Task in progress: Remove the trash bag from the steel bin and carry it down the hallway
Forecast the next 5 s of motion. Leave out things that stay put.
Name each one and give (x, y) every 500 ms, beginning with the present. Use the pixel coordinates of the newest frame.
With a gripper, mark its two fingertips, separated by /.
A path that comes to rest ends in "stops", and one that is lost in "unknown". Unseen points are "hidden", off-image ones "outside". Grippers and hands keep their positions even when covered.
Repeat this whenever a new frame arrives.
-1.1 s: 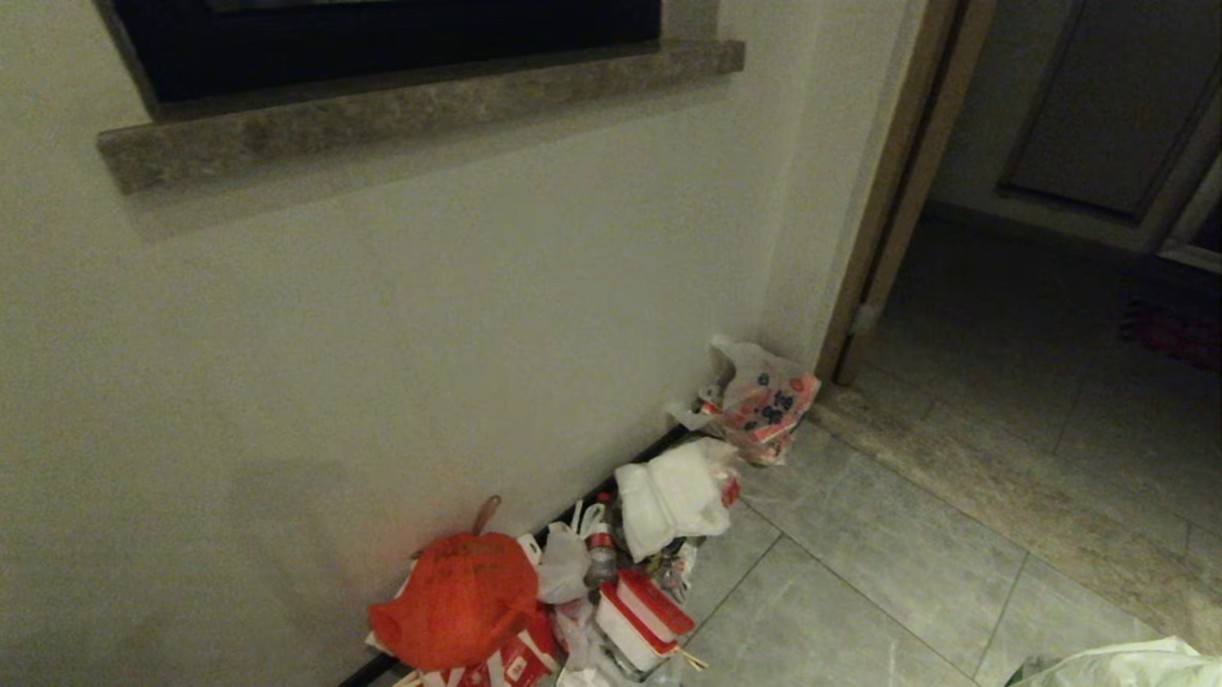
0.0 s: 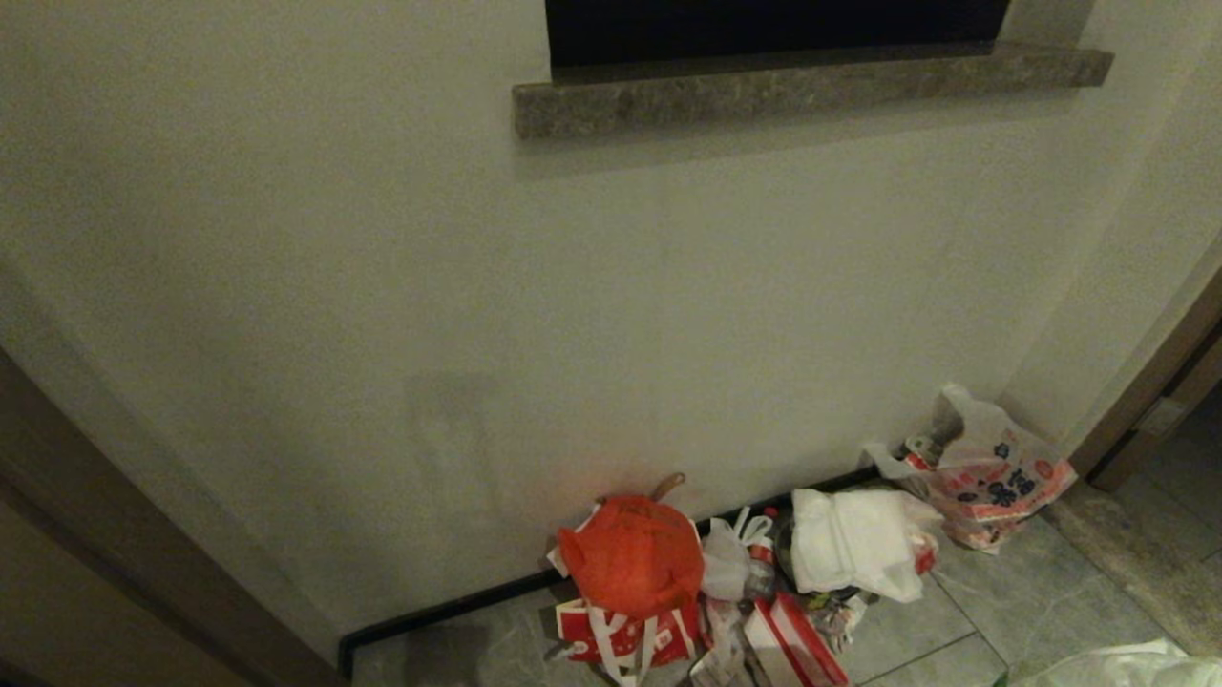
white plastic trash bag with green print: (1123, 674) (1123, 674) (1121, 673) (1115, 672) (1095, 667) (1086, 643) (1011, 595) (860, 550) (742, 508) (769, 478) (792, 452)
robot's right gripper: outside outside outside outside outside outside (1084, 462)/(1086, 461) (890, 447)/(892, 446) (797, 432)/(831, 416) (809, 436)/(875, 409) (890, 425)/(948, 412)

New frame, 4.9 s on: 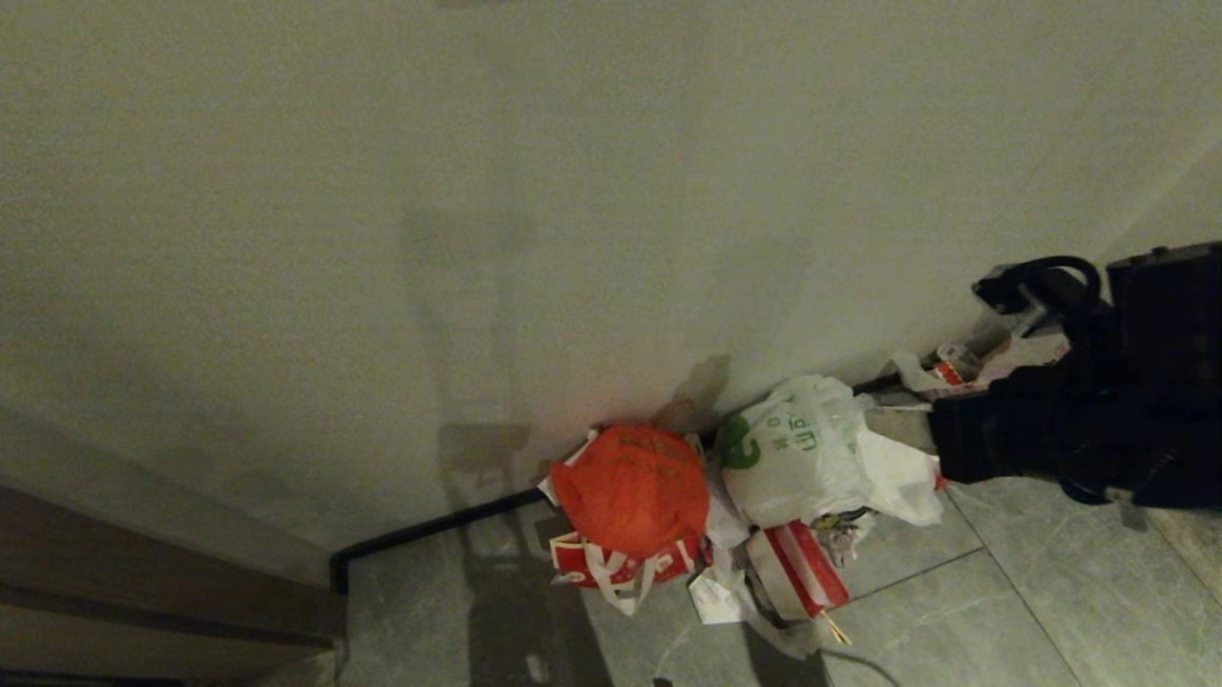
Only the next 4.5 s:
white plastic trash bag with green print: (792, 452) (792, 452) (792, 452) (792, 452) (792, 457) (788, 480) (784, 508) (781, 535) (778, 563) (779, 570)
robot's right gripper: (870, 422)/(933, 408) (1146, 487)/(1149, 487) outside outside stops

